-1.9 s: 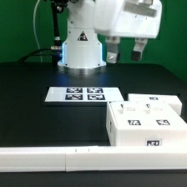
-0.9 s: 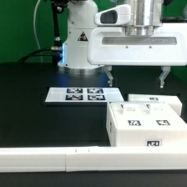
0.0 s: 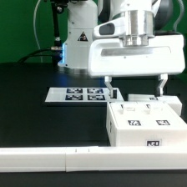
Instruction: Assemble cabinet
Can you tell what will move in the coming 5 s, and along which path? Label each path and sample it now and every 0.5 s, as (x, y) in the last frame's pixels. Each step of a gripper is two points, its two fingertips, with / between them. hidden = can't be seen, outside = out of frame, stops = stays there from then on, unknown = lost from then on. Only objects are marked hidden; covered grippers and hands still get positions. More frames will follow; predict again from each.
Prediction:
white cabinet body with doors: (147, 124) (147, 124) (147, 124) (147, 124) (147, 124) (147, 116) (148, 110) (149, 108) (150, 106) (149, 107) (149, 109)
gripper: (117, 97)/(155, 96) (111, 108)/(148, 108) (118, 114)/(156, 112) (120, 116)/(153, 115) (129, 115)/(142, 115) (130, 110)/(141, 110) (138, 79)/(149, 79) (139, 71)/(151, 71) (142, 67)/(154, 67) (144, 63)/(156, 62) (141, 69)/(155, 68)

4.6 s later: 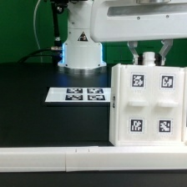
white cabinet body with doors: (149, 107) (149, 109) (150, 112) stops
gripper: (142, 64)/(155, 63) (142, 71)/(156, 70) (147, 74)/(161, 73) (135, 55)/(173, 54) (139, 41)/(185, 42) (139, 57)/(178, 61) (144, 66)/(182, 72) (148, 85)/(180, 92) (143, 90)/(170, 98) (140, 96)/(166, 104) (139, 97)/(164, 104)

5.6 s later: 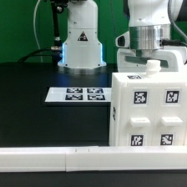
white rectangular cabinet top: hidden hidden hidden hidden hidden hidden hidden hidden (133, 73) (128, 61) (134, 39)
gripper: (147, 100)/(154, 102) (151, 101)/(151, 101) (153, 89)/(156, 90) (146, 84)/(159, 92) (146, 84)/(160, 94) (148, 92)/(157, 103) (146, 98)/(155, 110) (147, 100)/(153, 108) (128, 74)/(137, 79) (122, 59)/(132, 62) (125, 40)/(142, 43)

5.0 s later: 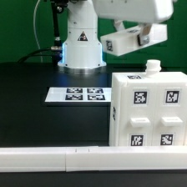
white rectangular cabinet top: (134, 39) (139, 37) (143, 34) (148, 28) (147, 29) (143, 30) (146, 33) (152, 38) (157, 51) (154, 59) (155, 61)
gripper: (125, 40)/(142, 43) (124, 42)/(143, 47) (130, 36)/(154, 41) (134, 28)/(161, 34) (134, 28)/(160, 34) (131, 29)/(158, 35) (126, 28)/(156, 32) (141, 39)/(172, 43) (142, 50)/(172, 56) (139, 58)/(169, 64) (140, 60)/(171, 66)

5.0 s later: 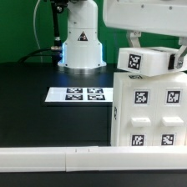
gripper: (140, 60)/(171, 66) (140, 60)/(170, 66) (144, 62)/(162, 68) (151, 62)/(155, 69) (159, 62)/(151, 69) (159, 51)/(162, 57) (148, 45)/(179, 47) (141, 41)/outside (141, 39)/outside (138, 44)/(178, 41) (142, 56)/(173, 52)

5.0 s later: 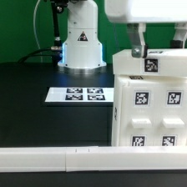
white rectangular cabinet top: (154, 63) (154, 63) (157, 64) (157, 64) (157, 64) (158, 64) (157, 64) (155, 65) stops
gripper: (142, 56)/(173, 52) (146, 56)/(168, 54) (142, 56)/(173, 55) (137, 57)/(174, 59) (139, 56)/(169, 60) (150, 55)/(157, 58) (160, 56)/(151, 58) (159, 51)/(154, 54) (151, 36)/(176, 36) (144, 42)/outside (136, 43)/outside

